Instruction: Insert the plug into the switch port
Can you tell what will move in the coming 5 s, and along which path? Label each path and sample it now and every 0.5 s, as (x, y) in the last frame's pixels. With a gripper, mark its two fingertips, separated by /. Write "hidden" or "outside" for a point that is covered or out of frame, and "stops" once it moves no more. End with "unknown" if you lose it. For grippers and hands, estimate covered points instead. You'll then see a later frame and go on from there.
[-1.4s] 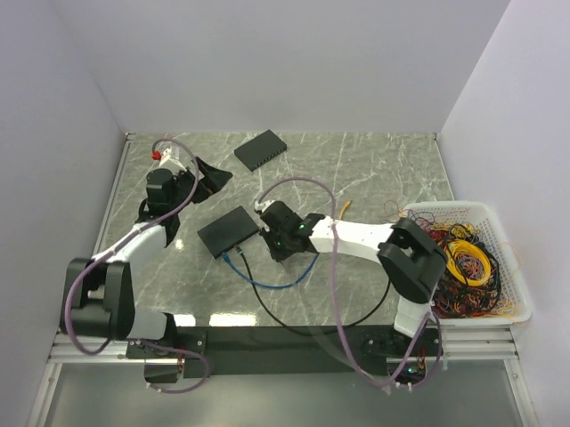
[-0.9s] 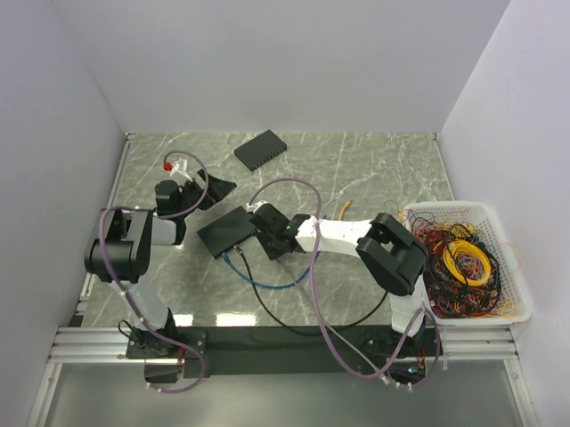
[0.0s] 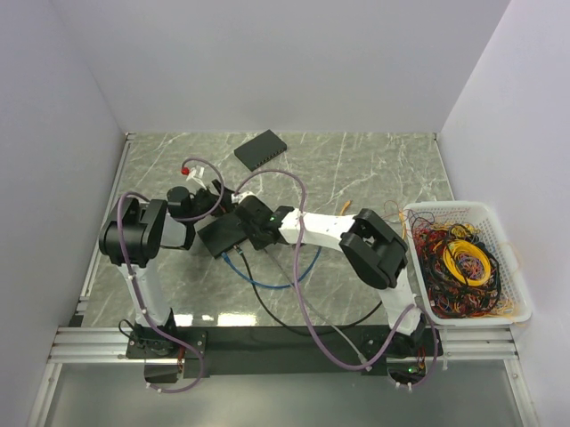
black network switch: (228, 231) (228, 231) (228, 231) (228, 230) (228, 229) (227, 226) (227, 225) (227, 224) (227, 221) (227, 218) (226, 214)
blue network cable: (286, 286) (287, 285) (287, 284) (288, 284) (288, 282) (289, 279) (289, 278) (289, 278) (289, 275) (289, 272) (288, 269)
grey network cable: (307, 302) (306, 302) (305, 301) (304, 300) (304, 298) (304, 297) (303, 295) (303, 294) (302, 292) (301, 288) (301, 282)
robot's right gripper: (258, 243)/(260, 242) (257, 242)/(260, 240) (257, 240)/(260, 238) (258, 239)/(260, 237) (257, 237)/(259, 236) (255, 236)/(258, 235) (254, 235)/(257, 234) (255, 231)/(257, 230) (254, 229)/(256, 228) (254, 226)/(256, 225) (252, 221)/(254, 220)

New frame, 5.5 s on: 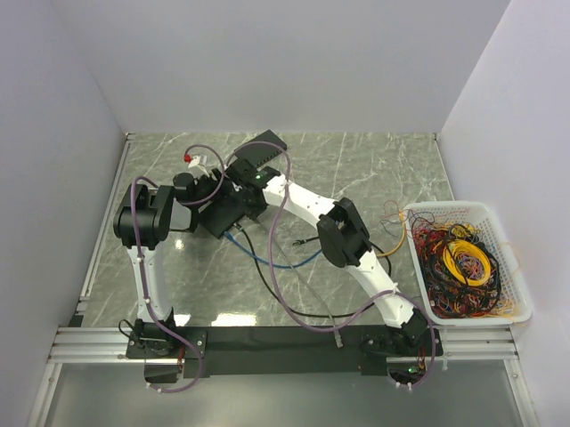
black network switch: (225, 212) (222, 212) (222, 213) (223, 213) (223, 213) (223, 213) (223, 213) (220, 212) (210, 203) (165, 194) (162, 193)
blue network cable: (288, 267) (285, 265) (284, 267) (284, 268) (284, 268) (284, 268) (284, 268) (282, 264) (272, 254) (224, 242) (221, 241)
black network cable: (337, 316) (335, 314) (335, 315) (335, 315) (335, 315) (335, 315) (335, 315) (333, 312) (326, 304) (280, 291) (278, 290)
grey network cable: (301, 278) (301, 276) (302, 276) (302, 277) (302, 277) (302, 277) (302, 277) (297, 274) (287, 265) (239, 250) (236, 249)
short yellow network cable: (363, 238) (363, 238) (363, 238) (363, 238) (363, 238) (363, 238) (363, 238) (362, 238) (358, 238) (341, 232) (340, 231)
robot's left gripper: (235, 188)/(244, 186) (230, 187)/(241, 183) (234, 186)/(248, 179) (234, 179)/(254, 173) (243, 204)/(258, 202) (239, 220)/(253, 219) (240, 222)/(254, 220) (235, 218)/(248, 216) (223, 210)/(238, 207) (178, 203)/(192, 197) (173, 187)/(198, 175)
robot's right gripper: (250, 217)/(253, 216) (240, 216)/(248, 211) (233, 202)/(250, 193) (256, 191)/(276, 186) (271, 200)/(291, 197) (281, 196)/(301, 194) (281, 197)/(300, 195) (279, 198)/(297, 196) (277, 200)/(296, 199) stops

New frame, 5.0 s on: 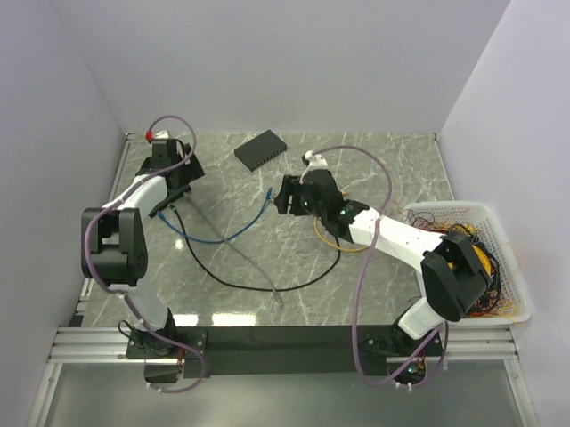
black network switch: (260, 150) (260, 150) (260, 150) (260, 150) (260, 150) (260, 150) (261, 151) (267, 160) (271, 161) (270, 162) (264, 161)
robot's left gripper: (174, 184)/(199, 172) (192, 179)/(217, 170) (210, 145)/(234, 137) (223, 133)/(240, 125) (229, 143)/(242, 133) (234, 149)/(245, 138) (238, 151)/(249, 141) (249, 176)/(261, 166) (242, 183)/(258, 175) (245, 149)/(259, 142) (250, 158)/(263, 150)
robot's right gripper: (276, 200)/(296, 200) (317, 188)/(334, 194) (318, 185)/(334, 191) (303, 180)/(317, 187) (282, 143)/(290, 154) (278, 123)/(286, 136) (277, 127)/(284, 143) (266, 152)/(275, 166) (269, 180)/(281, 191) (292, 149)/(299, 161) (269, 158)/(277, 170)

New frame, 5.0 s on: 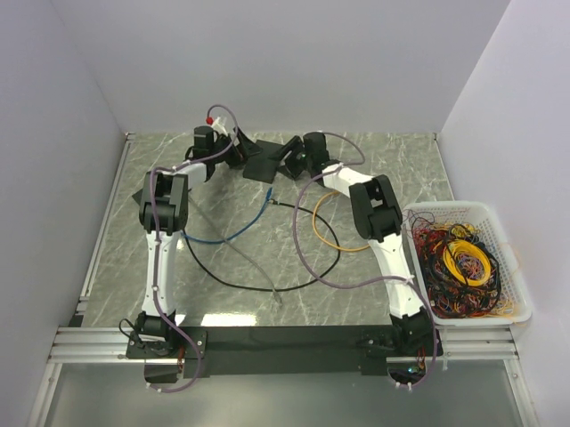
black network switch: (264, 161) (254, 169) (236, 187) (241, 205) (246, 205) stops
blue network cable: (221, 241) (221, 241) (214, 253) (210, 266) stops
short yellow network cable: (340, 231) (340, 231) (340, 231) (340, 231) (340, 233) (340, 234) (340, 234) (343, 230) (347, 223) (343, 221) (326, 235)
robot's left gripper: (250, 158)/(263, 150) (238, 173)/(252, 166) (220, 193)/(238, 185) (223, 204)/(242, 198) (231, 202)/(250, 195) (231, 198)/(249, 192) (228, 191)/(246, 185) (226, 192)/(244, 185) (226, 191)/(243, 184) (237, 168)/(255, 167) (262, 199)/(277, 211)
robot's right gripper: (268, 159)/(277, 171) (252, 173)/(263, 182) (234, 195)/(248, 202) (231, 219)/(247, 224) (261, 202)/(285, 205) (320, 181)/(341, 187) (322, 198)/(340, 206) (319, 190)/(331, 196) (323, 193)/(323, 193) (320, 176)/(320, 176) (312, 206)/(312, 206)

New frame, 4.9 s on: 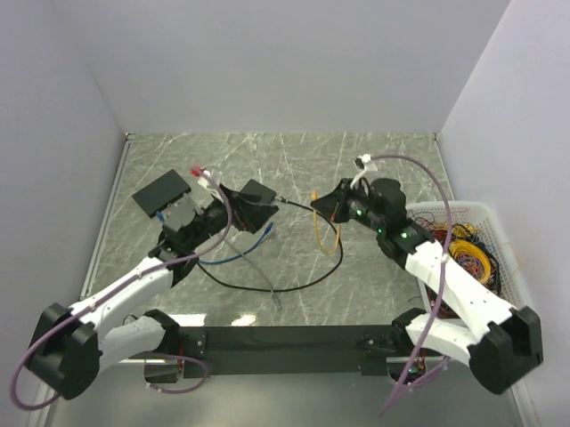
short yellow network cable: (327, 233) (324, 244) (318, 246) (311, 248) (305, 253) (300, 260) (301, 255) (304, 250) (299, 239) stops
robot's left gripper: (260, 196)/(276, 206) (265, 214)/(279, 232) (286, 231)/(302, 248) (298, 226)/(317, 247) (295, 231)/(306, 261) (300, 243)/(304, 269) (307, 255)/(308, 259) (308, 253)/(308, 253) (306, 242)/(306, 242) stops
robot's right gripper: (313, 203)/(313, 203) (311, 218)/(311, 218) (309, 214)/(309, 214) (304, 219)/(304, 219) (297, 233)/(297, 233) (295, 227)/(295, 227) (294, 228)/(294, 228) (299, 232)/(290, 227) (304, 187)/(313, 181) (305, 200)/(314, 196) (296, 207)/(303, 202)

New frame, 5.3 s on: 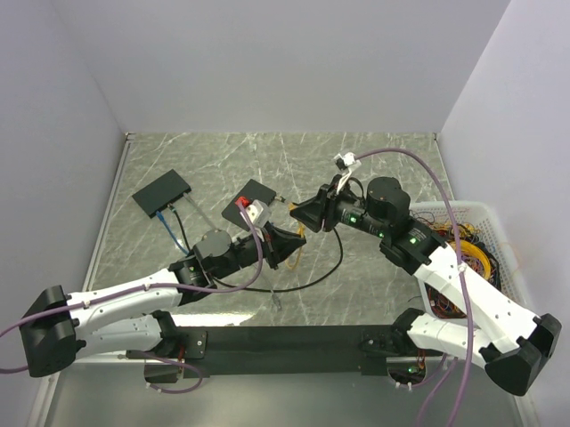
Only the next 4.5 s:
short yellow network cable: (297, 238) (297, 238) (312, 236) (355, 215) (369, 209) (339, 234) (323, 239) (316, 240) stops
robot's left gripper: (305, 238)/(305, 238) (305, 238)/(305, 238) (302, 229)/(313, 241) (282, 204)/(296, 212) (250, 185)/(265, 187) (222, 175)/(234, 172) (228, 185)/(241, 181) (236, 190)/(246, 188) (237, 188)/(247, 187) (238, 185)/(247, 185)
robot's right gripper: (290, 211)/(298, 206) (290, 211)/(293, 209) (304, 206)/(307, 205) (393, 172)/(397, 172) (333, 167)/(336, 167) (296, 207)/(298, 207) (280, 226)/(283, 225) (270, 221)/(272, 220) (272, 217)/(274, 216) (267, 214)/(269, 213)

